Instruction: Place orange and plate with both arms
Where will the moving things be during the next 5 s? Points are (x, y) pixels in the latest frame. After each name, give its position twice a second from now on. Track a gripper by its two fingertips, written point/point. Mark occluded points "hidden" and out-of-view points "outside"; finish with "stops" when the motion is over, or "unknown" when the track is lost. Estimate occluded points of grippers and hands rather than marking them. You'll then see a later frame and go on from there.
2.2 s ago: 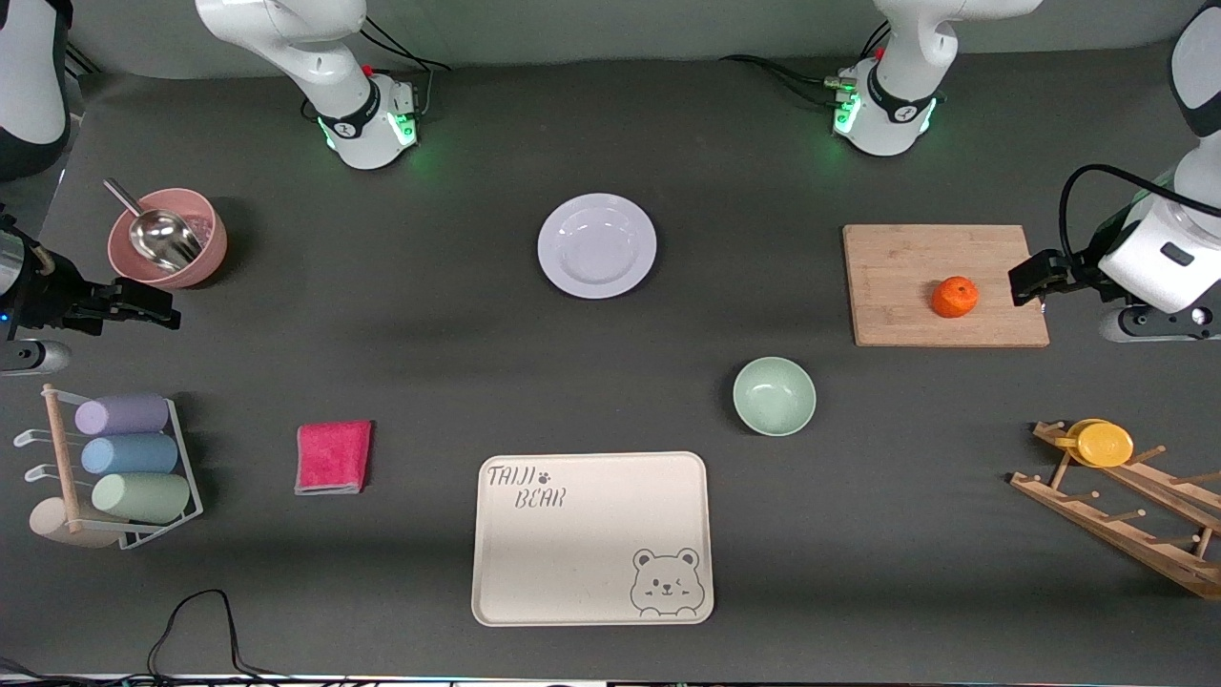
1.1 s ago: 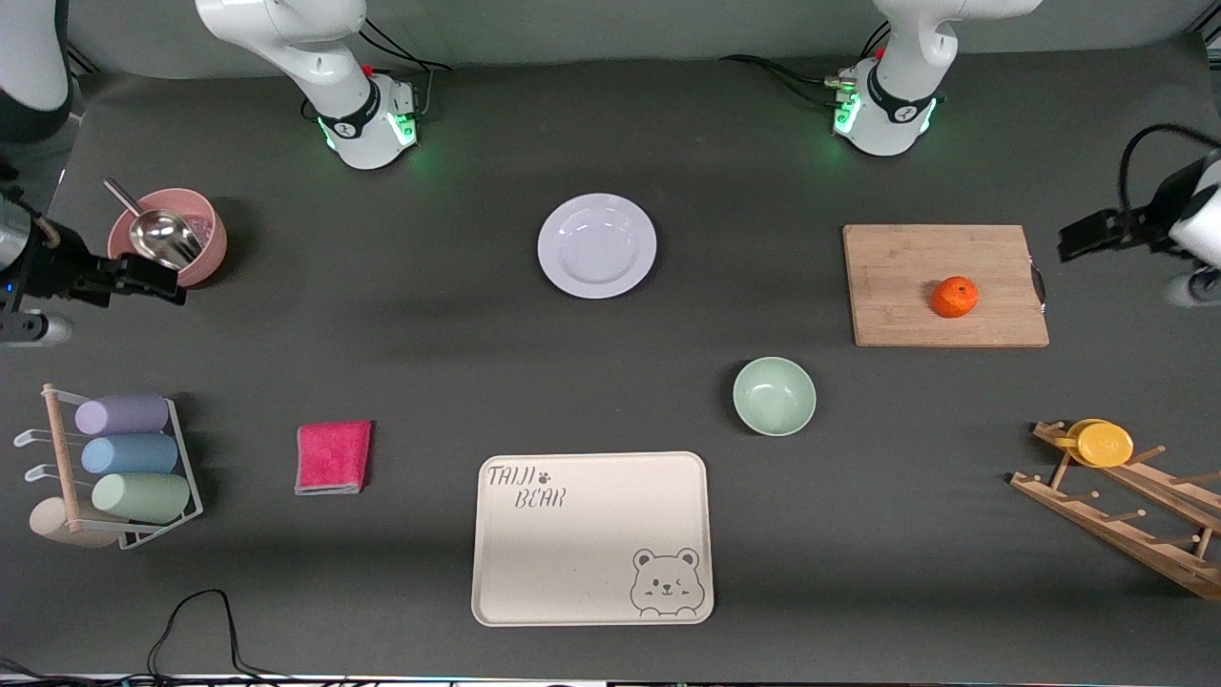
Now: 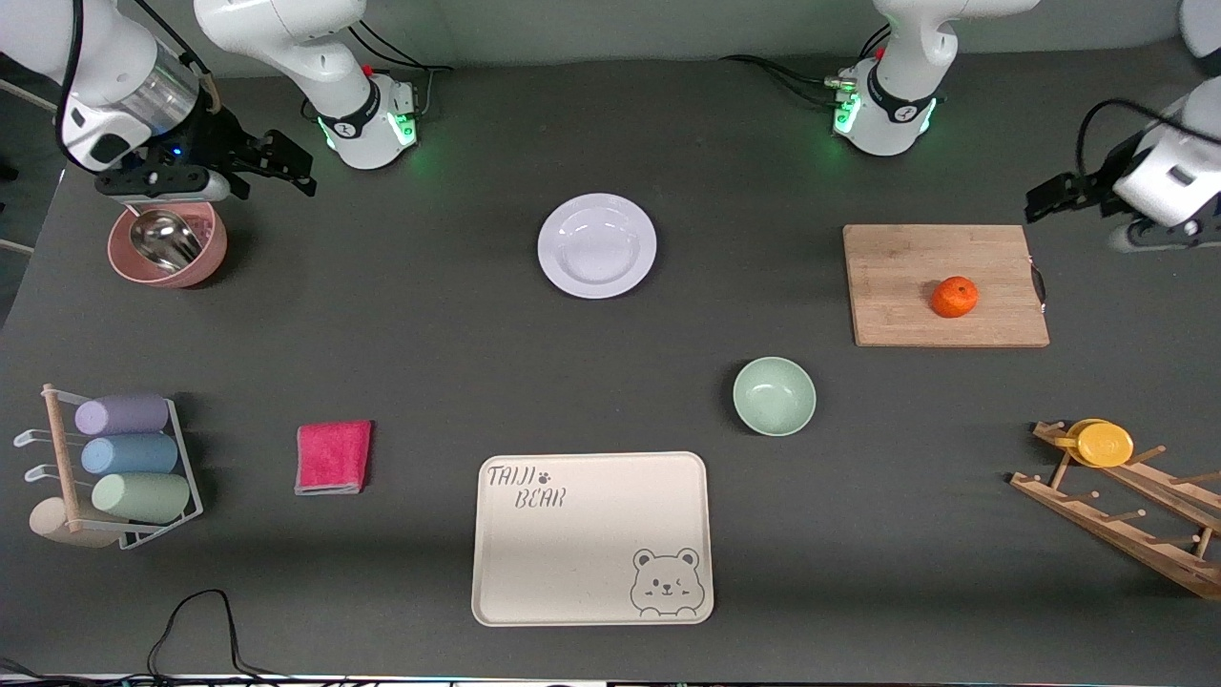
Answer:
orange: (954, 296) (954, 296) (954, 296) (954, 296) (954, 296) (955, 299) (957, 302) (982, 307) (1041, 299) (1037, 299) (918, 316)
robot's left gripper: (1033, 214)/(1102, 209) (967, 252)/(1025, 249) (937, 273)/(990, 270) (926, 290)/(977, 288) (932, 294)/(981, 292) (937, 296)/(973, 295) (936, 299)/(972, 298) (951, 307)/(989, 306) (1020, 295)/(1070, 296) (1053, 278)/(1111, 279) (861, 313)/(913, 304)
robot's right gripper: (250, 194)/(311, 191) (327, 215)/(370, 197) (408, 237)/(432, 215) (449, 256)/(462, 233) (470, 252)/(479, 233) (474, 248)/(482, 230) (479, 249)/(485, 236) stops

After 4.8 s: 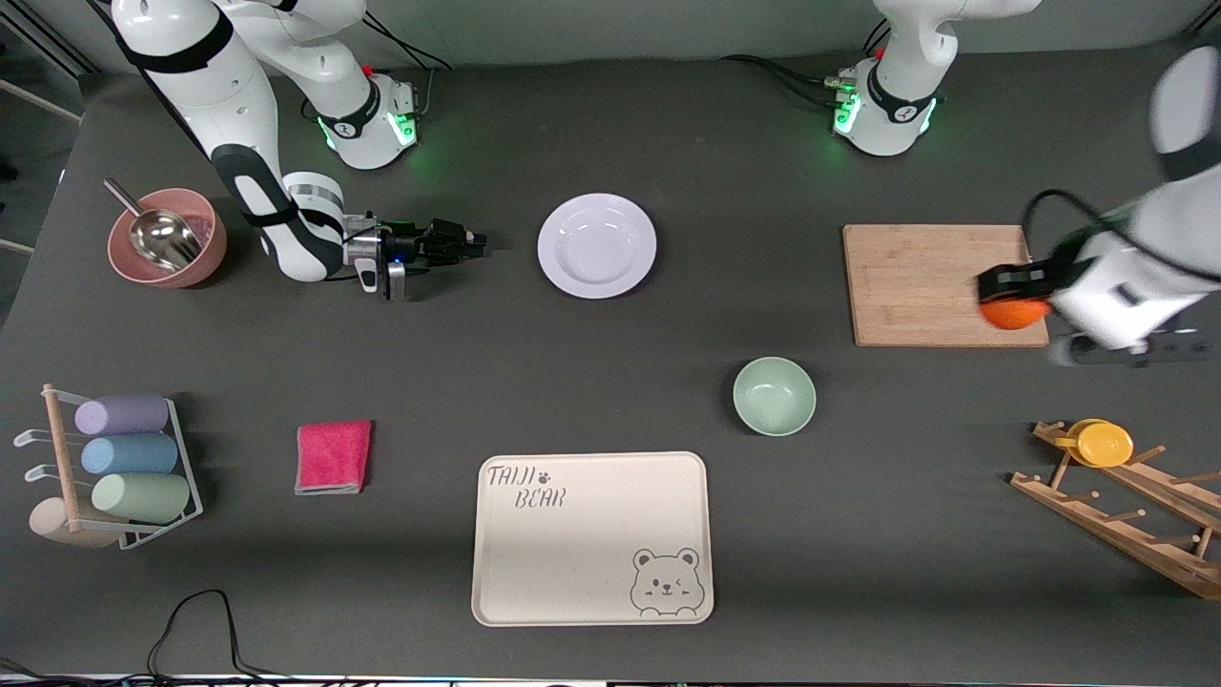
orange: (1015, 303) (822, 328) hidden hidden (624, 267) (607, 258) (603, 256) hidden (603, 256) stops
robot's left gripper: (980, 296)/(1035, 294) (794, 324)/(844, 311) (744, 341)/(791, 327) (668, 328)/(708, 314) (602, 270)/(638, 259) (588, 258)/(621, 249) (585, 259)/(616, 249) (580, 264)/(624, 249) (689, 317)/(746, 303) (956, 354)/(1028, 346) (1043, 326)/(1119, 319)
robot's right gripper: (484, 250)/(487, 240) (484, 250)/(487, 240) (484, 252)/(487, 242) (484, 252)/(487, 242) (484, 252)/(487, 242) (484, 252)/(487, 242) (484, 252)/(487, 242) (484, 253)/(487, 242) (487, 256)/(489, 246) (520, 260)/(523, 250) (545, 263)/(548, 253)

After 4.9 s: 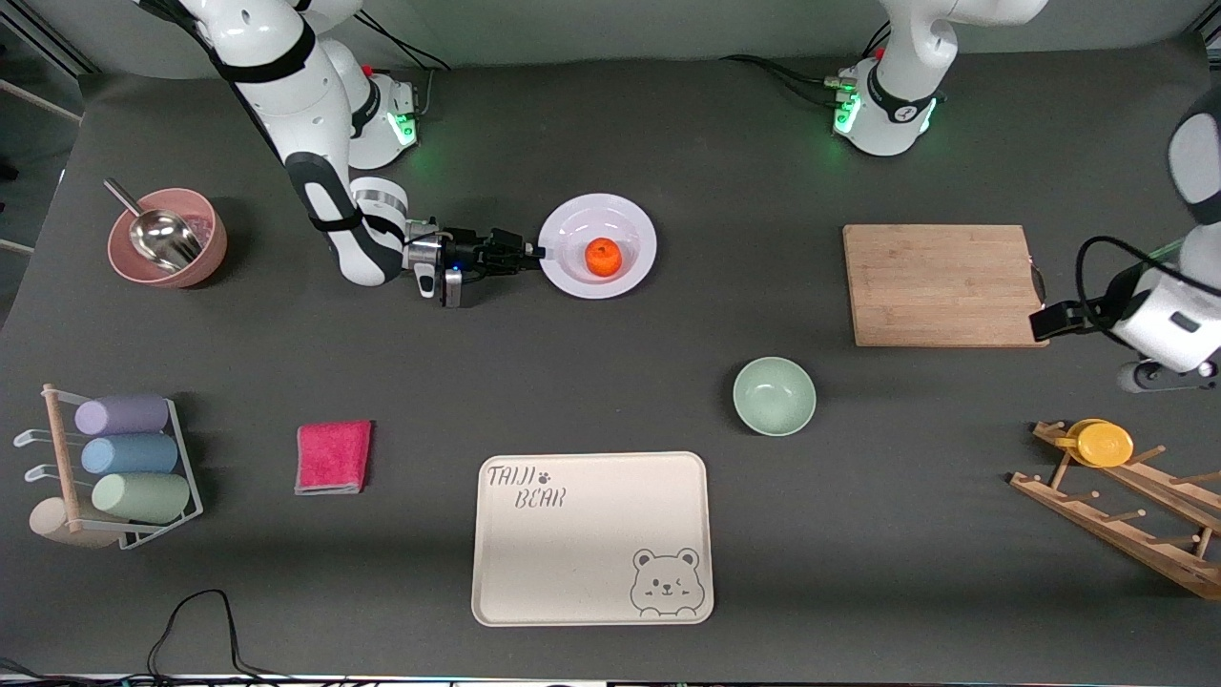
orange: (603, 256) (602, 262) (601, 268) (595, 286) (584, 312) (597, 436) (593, 475) (588, 511) (584, 529) stops
pale lavender plate: (597, 246) (596, 252) (596, 257) (589, 273) (578, 297) (591, 419) (588, 458) (584, 494) (581, 513) stops
robot's left gripper: (1040, 333)/(1115, 325) (1030, 315)/(1109, 312) (1045, 295)/(1128, 291) (972, 308)/(1053, 312) (980, 308)/(1062, 312) (972, 301)/(1052, 305) (972, 294)/(1052, 297) (972, 285)/(1053, 285) (985, 278)/(1065, 275) (1017, 284)/(1095, 277) (1006, 290)/(1084, 284)
robot's right gripper: (543, 263)/(546, 253) (549, 260)/(551, 256) (553, 264)/(553, 263) (519, 273)/(519, 271) (518, 308)/(518, 307) (531, 432)/(531, 431) (528, 517)/(528, 516) (526, 517)/(526, 517) (524, 520)/(524, 520) (523, 520)/(524, 519) (508, 516)/(515, 516)

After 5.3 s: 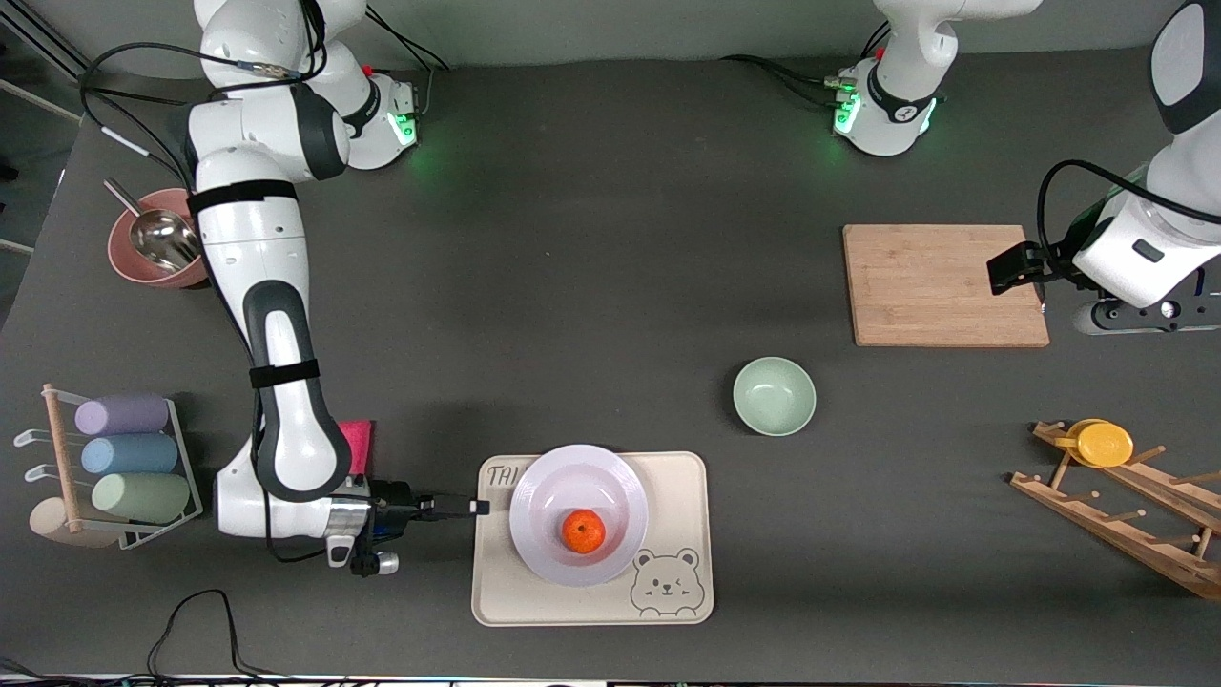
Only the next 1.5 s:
robot's right gripper: (473, 512)/(490, 509) (356, 492)/(395, 479) (182, 427)/(246, 409) (132, 326)/(200, 321)

